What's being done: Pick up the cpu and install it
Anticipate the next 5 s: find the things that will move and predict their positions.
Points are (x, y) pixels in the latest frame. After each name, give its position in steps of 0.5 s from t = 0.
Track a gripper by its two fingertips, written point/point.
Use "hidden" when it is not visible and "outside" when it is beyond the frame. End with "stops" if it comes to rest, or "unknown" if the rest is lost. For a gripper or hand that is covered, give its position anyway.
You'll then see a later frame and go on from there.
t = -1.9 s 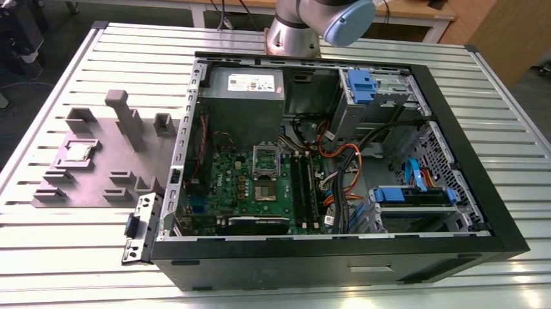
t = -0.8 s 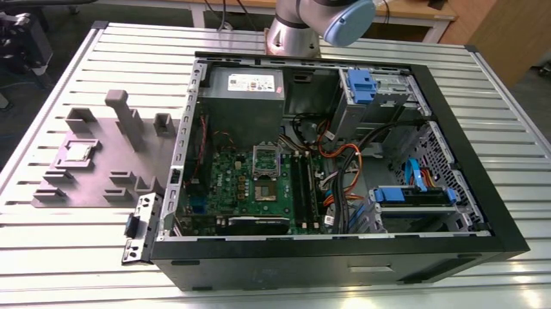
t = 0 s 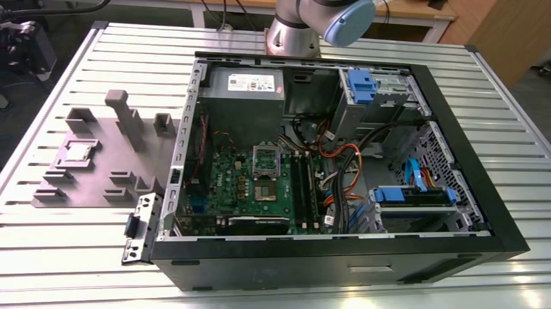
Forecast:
gripper: (52, 97)/(7, 99) (52, 98)/(8, 99) (53, 98)/(9, 100) (53, 98)/(9, 100) (53, 100)/(9, 101) (55, 104)/(11, 106) (58, 108)/(15, 110) (61, 112)/(19, 114) (64, 116)/(23, 118) (67, 120)/(26, 122) (71, 124)/(31, 126)

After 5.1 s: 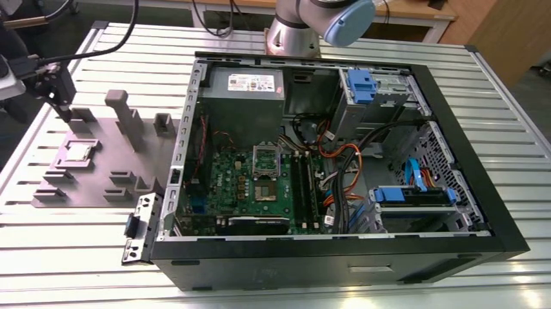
gripper: (72, 125)/(32, 126) (75, 128)/(35, 130) (78, 132)/(39, 133) (80, 135)/(42, 137) (80, 136)/(42, 138) (82, 137)/(45, 139) (86, 140)/(49, 142) (89, 144)/(53, 146) stops

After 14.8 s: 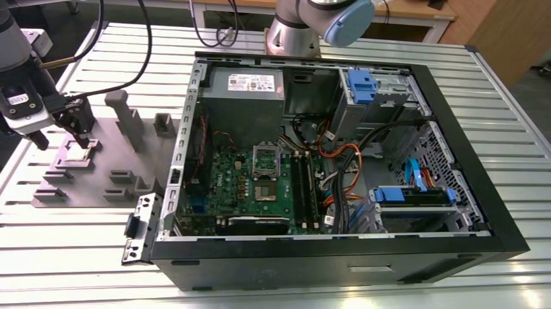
gripper: (89, 151)/(53, 153) (91, 148)/(55, 150) (91, 147)/(55, 149) (91, 147)/(55, 149) (91, 147)/(55, 149) (91, 148)/(56, 149) (93, 150)/(57, 151) (94, 151)/(59, 154) (96, 152)/(60, 154) stops

